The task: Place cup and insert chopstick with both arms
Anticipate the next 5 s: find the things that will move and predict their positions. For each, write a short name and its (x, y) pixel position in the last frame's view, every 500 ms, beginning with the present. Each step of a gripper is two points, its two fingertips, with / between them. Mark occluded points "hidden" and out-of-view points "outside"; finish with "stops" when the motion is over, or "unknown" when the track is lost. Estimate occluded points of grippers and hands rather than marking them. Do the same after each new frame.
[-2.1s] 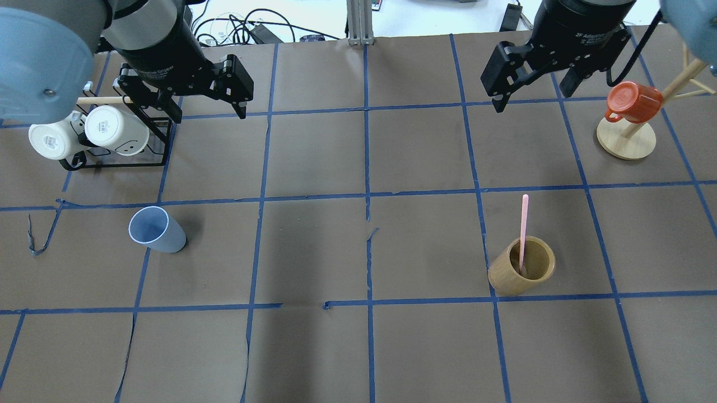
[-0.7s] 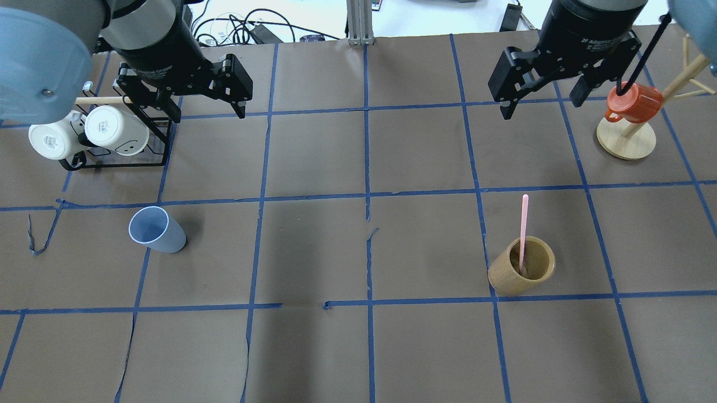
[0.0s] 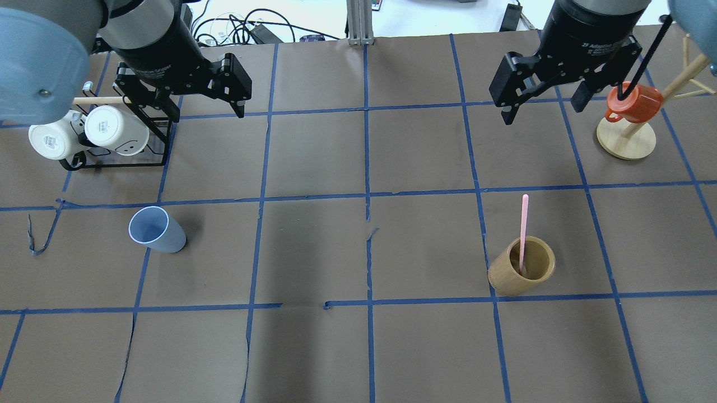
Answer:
light blue cup: (157, 229) (157, 229) (157, 229) (157, 229) (157, 229) (157, 229) (154, 227) (165, 204) (224, 168) (303, 169) (328, 173)
robot's left gripper: (181, 118)/(240, 112) (181, 117)/(240, 112) (174, 124)/(232, 118) (159, 171)/(209, 165) (155, 213)/(198, 212) (157, 228)/(192, 228) (169, 229)/(177, 229) (180, 201)/(182, 200) (236, 158)/(239, 157) (316, 157)/(319, 156) (365, 162)/(367, 161)
robot's right gripper: (508, 120)/(573, 109) (509, 120)/(573, 110) (520, 131)/(584, 116) (506, 176)/(561, 163) (497, 212)/(547, 199) (501, 220)/(541, 209) (515, 216)/(548, 209) (507, 216)/(539, 210) (513, 216)/(532, 212) (516, 211)/(526, 210) (520, 206)/(526, 206)

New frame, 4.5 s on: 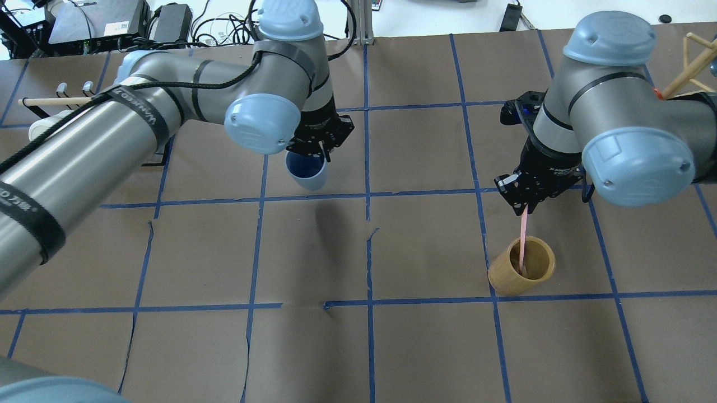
light blue cup: (306, 169) (329, 173) (352, 177) (361, 178) (367, 177) stops
pink chopstick: (523, 237) (525, 235) (526, 232) (530, 201) (534, 164) (467, 118) (377, 104) (369, 134) (369, 151) (371, 158) (366, 153)
robot's left gripper: (319, 157)/(321, 157) (366, 162)/(367, 161) (374, 168)/(376, 167) (371, 162)/(384, 156) (298, 125)/(343, 113) (189, 120)/(245, 113) (162, 122)/(221, 117) (160, 127)/(219, 120) stops
robot's right gripper: (516, 211)/(526, 209) (520, 206)/(526, 206) (531, 190)/(536, 189) (544, 146)/(550, 145) (540, 106)/(546, 105) (470, 68)/(475, 67) (377, 65)/(383, 64) (360, 98)/(365, 97) (366, 121)/(371, 120) (367, 129)/(372, 128) (357, 122)/(382, 117)

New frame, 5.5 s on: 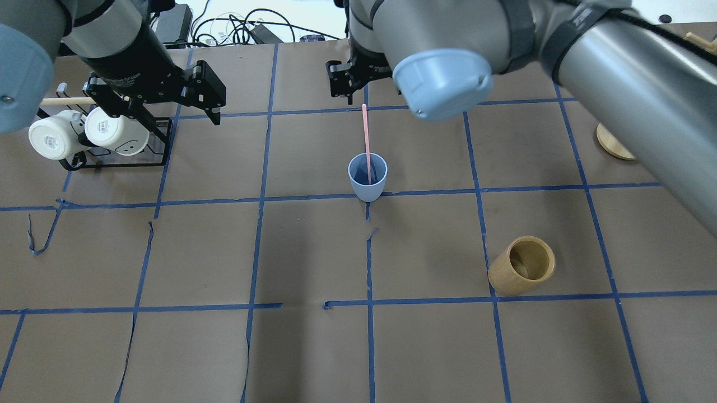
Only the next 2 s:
robot's right gripper: (382, 84)/(430, 76) (467, 121)/(522, 111) (487, 129)/(549, 119) (485, 119)/(546, 109) (484, 106)/(544, 96)

